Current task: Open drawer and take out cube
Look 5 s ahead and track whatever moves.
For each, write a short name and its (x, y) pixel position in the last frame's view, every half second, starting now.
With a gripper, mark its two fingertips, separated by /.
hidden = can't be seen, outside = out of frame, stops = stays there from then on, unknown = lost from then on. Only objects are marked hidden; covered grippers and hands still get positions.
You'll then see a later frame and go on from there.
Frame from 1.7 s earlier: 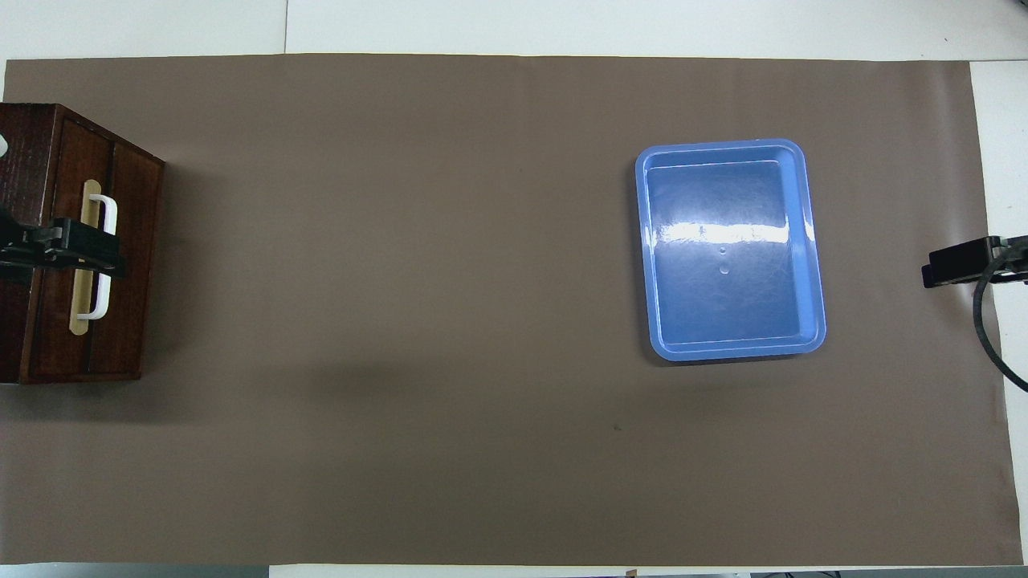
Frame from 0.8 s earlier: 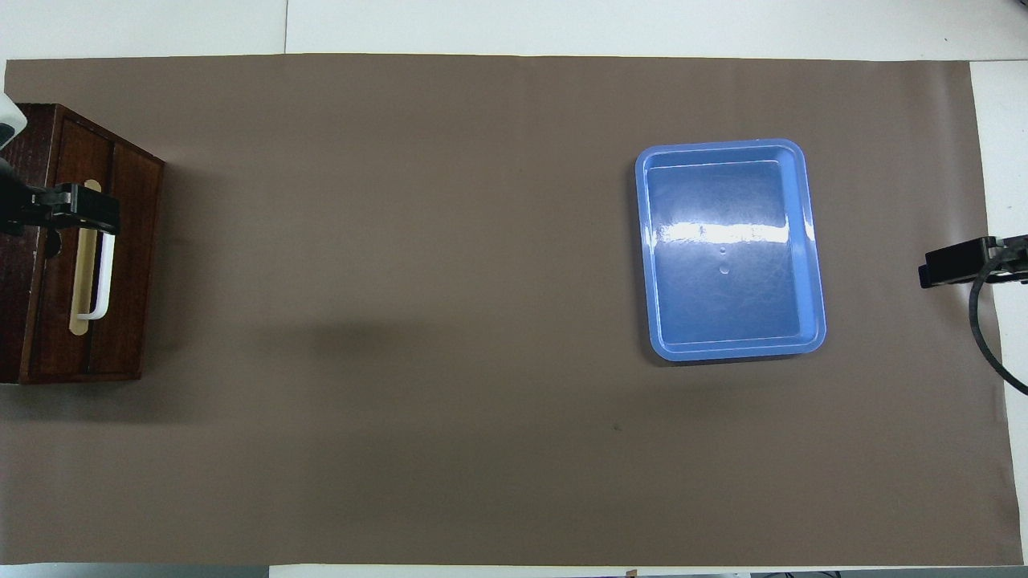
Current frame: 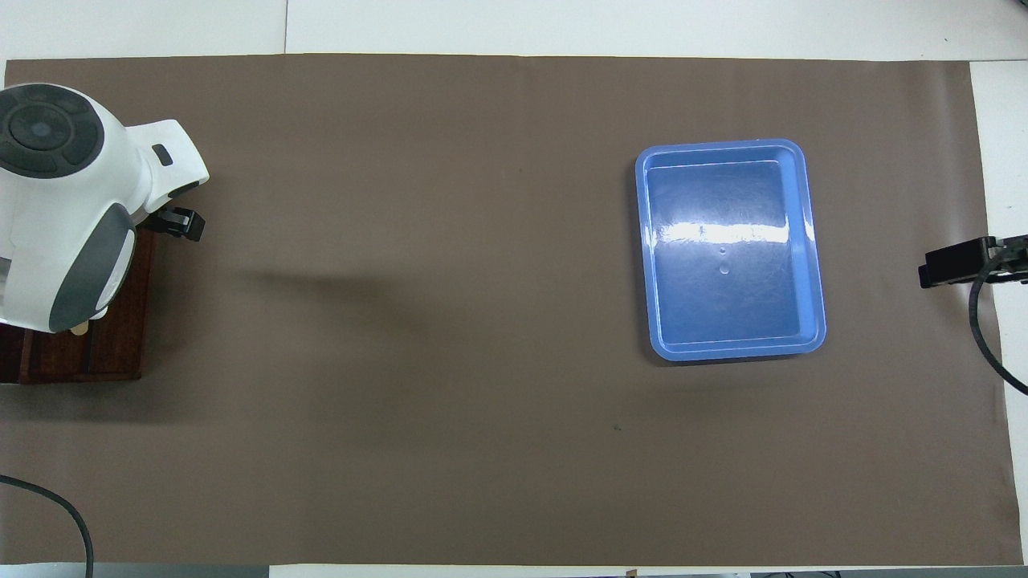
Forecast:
wooden drawer with white handle: (26, 249) (26, 249) (32, 249) (55, 249) (112, 250) stops
robot's left gripper: (177, 228)/(100, 205) (151, 240)/(78, 215) (167, 249)/(97, 224) (215, 241)/(145, 229) (278, 241)/(210, 235) (293, 238)/(225, 235) (195, 190)/(114, 208) (105, 187)/(51, 244) (107, 220)/(70, 281) (112, 226)/(80, 286) (104, 230)/(74, 291)
robot's right gripper: (1022, 272)/(928, 276) (1022, 272)/(928, 276) (1023, 272)/(929, 275) (1025, 272)/(931, 275) (1025, 272)/(931, 275) (1025, 272)/(931, 275) (1025, 272)/(931, 275) (1022, 273)/(928, 277) (967, 268)/(888, 290) (848, 226)/(804, 282) (709, 223)/(688, 287)

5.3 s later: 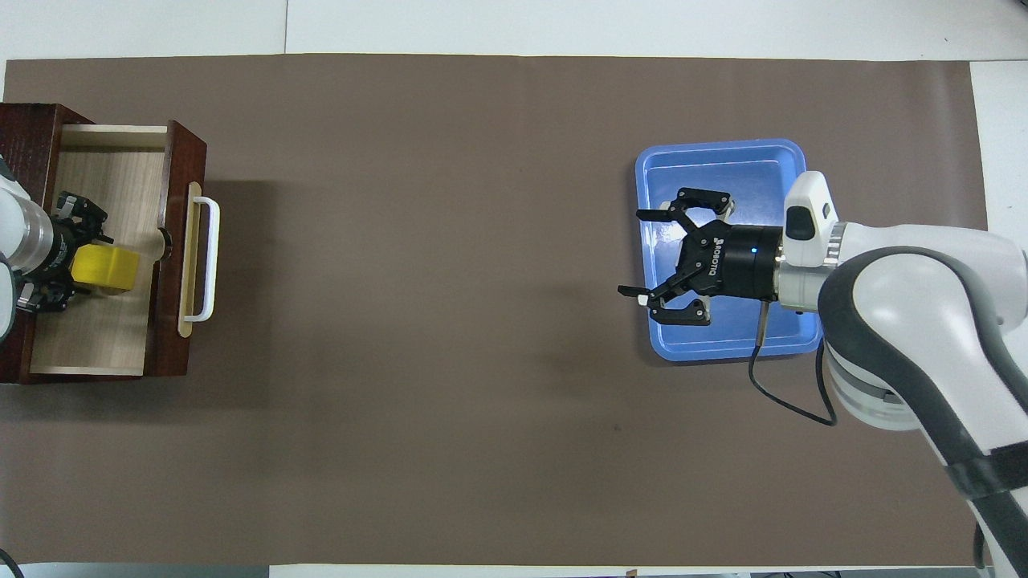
yellow cube: (104, 267) (96, 249) (87, 231) (132, 229) (264, 261) (372, 290) (382, 307) stops
robot's left gripper: (105, 238)/(82, 287) (77, 229)/(60, 266) (84, 208)/(69, 249) (179, 200)/(175, 243) (304, 235)/(307, 276) (351, 271)/(354, 310) (363, 288)/(366, 327) stops
robot's right gripper: (637, 218)/(621, 287) (566, 238)/(558, 311) (537, 262)/(534, 337) (514, 289)/(517, 362) (470, 283)/(466, 353) (431, 271)/(426, 339) (412, 268)/(406, 335) (399, 271)/(393, 339) (386, 274)/(380, 342) (378, 287)/(372, 331) (376, 287)/(371, 331)

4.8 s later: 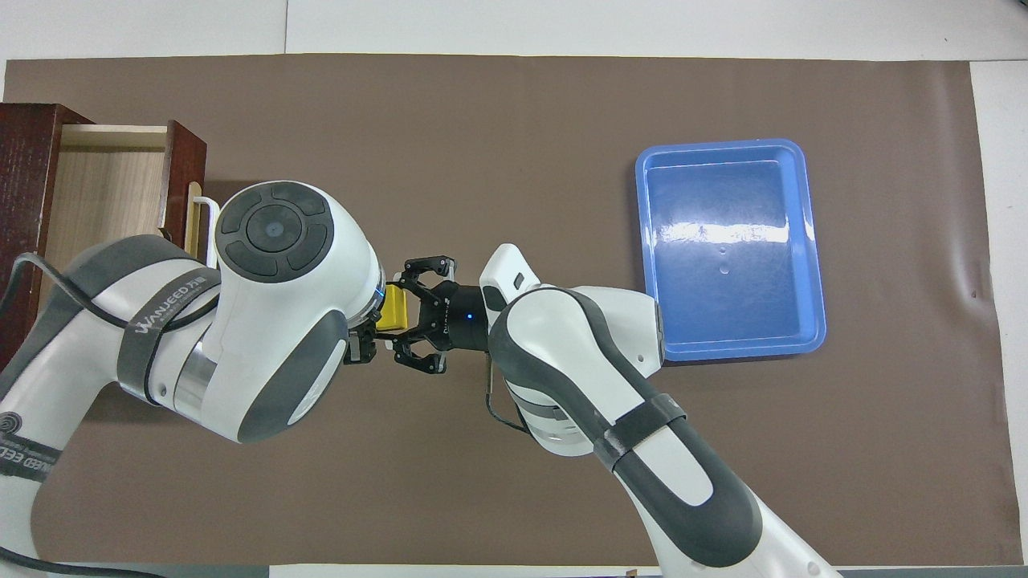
wooden drawer with white handle: (116, 250) (116, 250) (116, 250) (114, 250) (88, 250) (42, 249) (26, 249) stops
yellow cube: (387, 308) (387, 306) (390, 296) (418, 272) (522, 232) (641, 220) (698, 231) (708, 242) stops
robot's left gripper: (368, 289)/(369, 328) (366, 281)/(368, 333) (296, 247)/(298, 319) (224, 239)/(227, 305) (172, 230)/(175, 295) (79, 238)/(79, 303) (70, 231)/(44, 300) (113, 257)/(38, 302) (136, 281)/(53, 305) (136, 278)/(53, 295) (145, 279)/(61, 294)
robot's right gripper: (377, 287)/(372, 331) (375, 286)/(370, 326) (373, 282)/(368, 322) (403, 252)/(397, 292) (508, 213)/(504, 251) (640, 205)/(637, 240) (695, 219)/(693, 253) (693, 229)/(692, 262) (687, 226)/(686, 259) (692, 214)/(691, 269) (694, 203)/(691, 259)

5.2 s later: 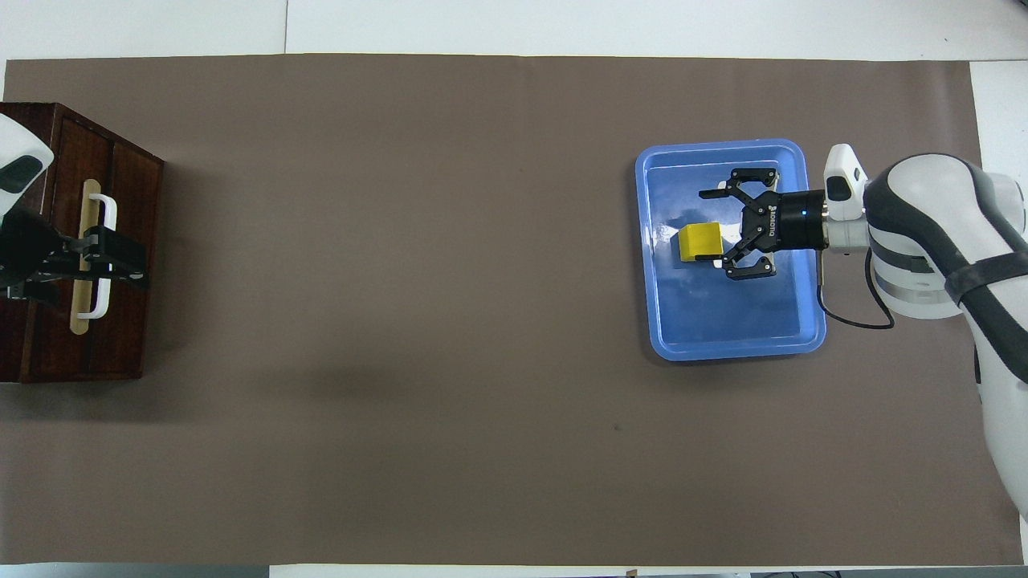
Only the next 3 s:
robot's left gripper: (144, 279)/(60, 294) (126, 280)/(40, 295) (121, 279)/(34, 294) (118, 278)/(31, 294) (115, 261)/(29, 276) (125, 256)/(40, 271) (128, 254)/(45, 270)
robot's right gripper: (698, 197)/(695, 256) (722, 192)/(712, 255) (790, 199)/(757, 255) (890, 245)/(827, 285) (1010, 293)/(917, 307) outside/(952, 303) outside/(948, 298)

